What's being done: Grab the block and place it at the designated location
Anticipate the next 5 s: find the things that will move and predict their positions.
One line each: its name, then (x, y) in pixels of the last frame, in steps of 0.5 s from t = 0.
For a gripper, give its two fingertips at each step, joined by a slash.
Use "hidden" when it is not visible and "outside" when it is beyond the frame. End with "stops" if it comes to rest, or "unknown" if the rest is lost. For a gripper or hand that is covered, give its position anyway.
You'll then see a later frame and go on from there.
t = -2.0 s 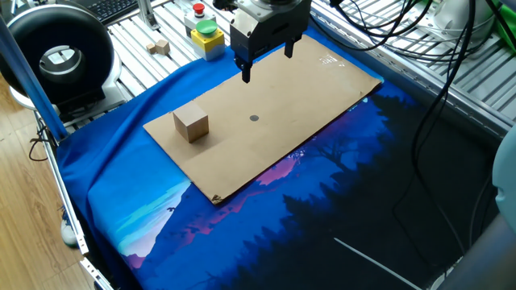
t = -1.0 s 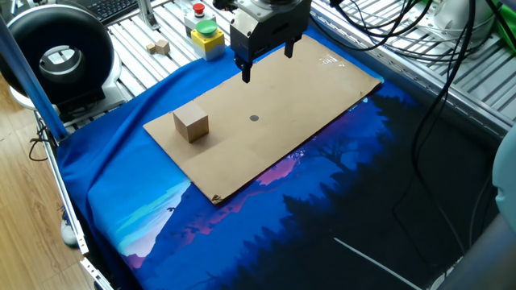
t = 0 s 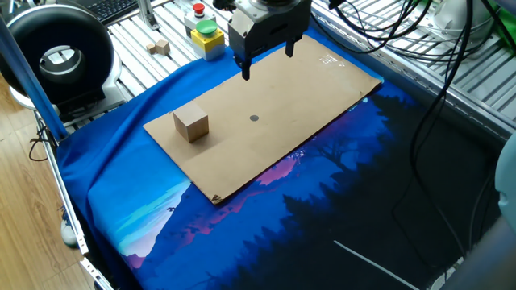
gripper: (268, 69)/(271, 68) (265, 67)/(268, 66) (252, 69)/(255, 68) (243, 75)/(246, 74) (219, 83)/(247, 73) (212, 84)/(239, 73) (205, 83)/(231, 72) (198, 89)/(232, 73) (194, 94)/(227, 77) (195, 97)/(228, 79) (197, 97)/(229, 80)

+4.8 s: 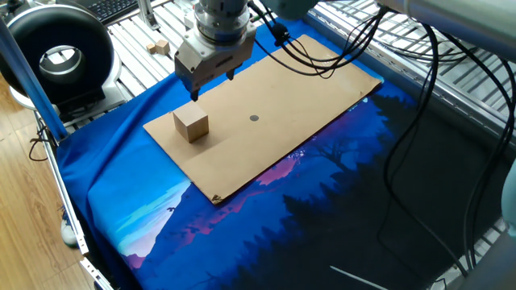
gripper: (196, 97)/(229, 80) (203, 97)/(229, 84) (195, 97)/(218, 83) (190, 103)/(220, 84) (180, 106)/(218, 82) (167, 109)/(204, 86) (170, 110)/(206, 85) (170, 114)/(204, 89) (171, 118)/(198, 98) (167, 123)/(195, 103) (172, 126)/(199, 106)

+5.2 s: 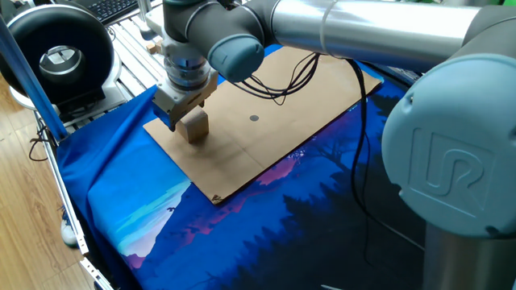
gripper: (175, 126)/(198, 108) (187, 119)/(189, 118) (185, 120)/(187, 118) (179, 121)/(182, 119) (171, 125)/(184, 116) (159, 132)/(192, 107) (162, 131)/(188, 110) (170, 128)/(188, 112) (181, 120)/(183, 119) (186, 117)/(188, 115) (189, 112)/(191, 111)

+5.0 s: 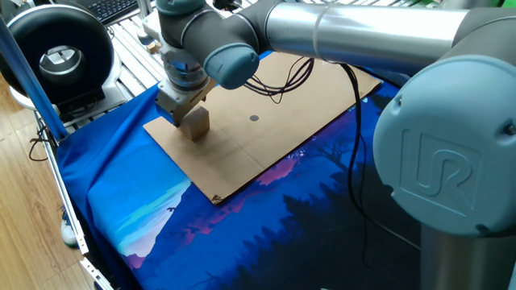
gripper: (189, 112)/(191, 110) (190, 117)/(192, 116) (167, 129)/(205, 109) (169, 127)/(199, 110) (186, 119)/(188, 118) (178, 125)/(193, 117) (166, 131)/(201, 111) (172, 128)/(202, 111) (185, 121)/(188, 120) (171, 133)/(206, 112) (176, 129)/(205, 111)

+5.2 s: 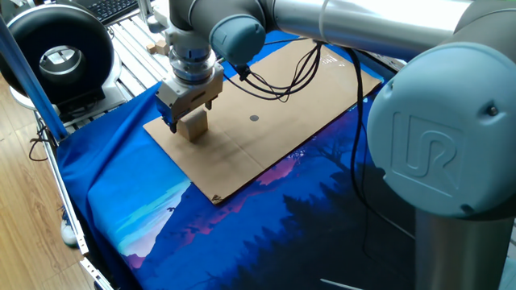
large wooden block: (191, 122) (192, 122) (192, 122) (193, 121) (196, 119) (199, 117) (202, 116) stops
gripper: (177, 128)/(205, 110) (193, 117)/(196, 115) (193, 116)/(195, 115) (194, 114)/(196, 113) (197, 113)/(199, 112) (201, 111)/(203, 109) (204, 110)/(206, 109) (180, 123)/(211, 99) (181, 120)/(206, 101) (197, 110)/(199, 109) (198, 109)/(200, 108)

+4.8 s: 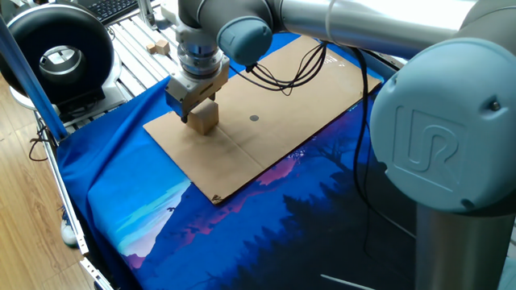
large wooden block: (202, 115) (207, 113) (213, 110) stops
gripper: (197, 110)/(199, 109) (203, 107)/(205, 105) (212, 103)/(214, 101) (190, 112)/(210, 98) (179, 116)/(210, 93) (180, 113)/(205, 93) (180, 109)/(205, 89) (188, 100)/(201, 91) (195, 93)/(197, 91) (197, 90)/(199, 88) (183, 96)/(203, 73)

